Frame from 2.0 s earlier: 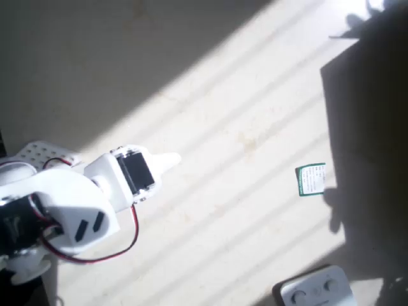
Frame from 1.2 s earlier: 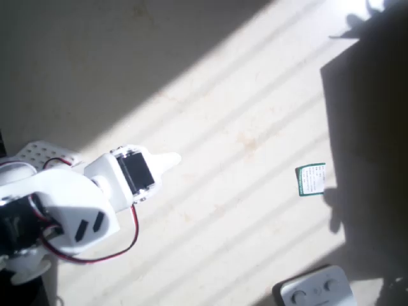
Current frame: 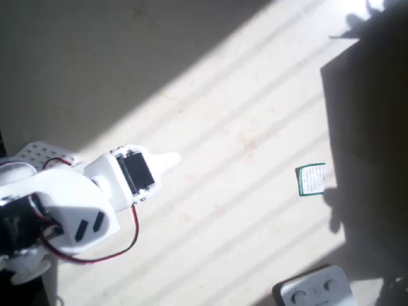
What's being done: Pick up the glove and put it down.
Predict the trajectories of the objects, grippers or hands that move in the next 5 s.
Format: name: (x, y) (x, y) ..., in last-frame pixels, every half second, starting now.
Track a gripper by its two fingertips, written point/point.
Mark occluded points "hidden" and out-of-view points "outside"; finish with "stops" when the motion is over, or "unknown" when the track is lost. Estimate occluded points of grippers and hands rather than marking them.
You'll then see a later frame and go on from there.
gripper: (175, 161)/(175, 161) (176, 161)/(176, 161) (194, 163)/(194, 163) (288, 98)/(289, 98) outside outside outside outside outside outside outside

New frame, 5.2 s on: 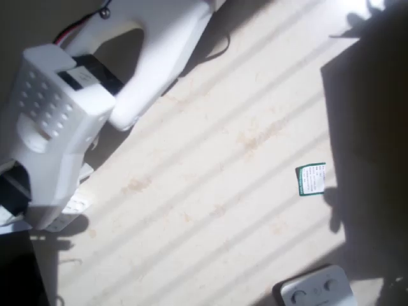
white knit work glove: hidden hidden hidden (384, 177) (360, 196) (338, 205) (334, 202) (338, 202) stops
gripper: outside outside outside (368, 131)/(375, 128) (341, 228)/(348, 227) (309, 212)/(314, 211) (308, 211)/(313, 210) (317, 213)/(360, 207) (326, 202)/(379, 190) (316, 108)/(368, 80) (308, 105)/(352, 80)

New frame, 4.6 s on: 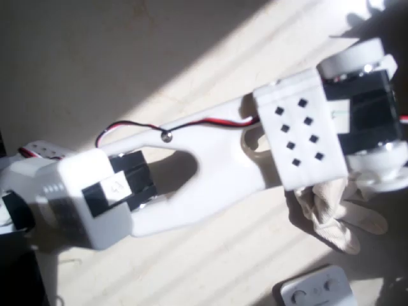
gripper: (313, 104)/(362, 78) (307, 105)/(347, 83) (308, 105)/(308, 105) (308, 105)/(308, 105) (320, 107)/(320, 107) (299, 150)/(299, 150) (201, 164)/(201, 164) (180, 165)/(180, 165) (183, 161)/(183, 161) stops

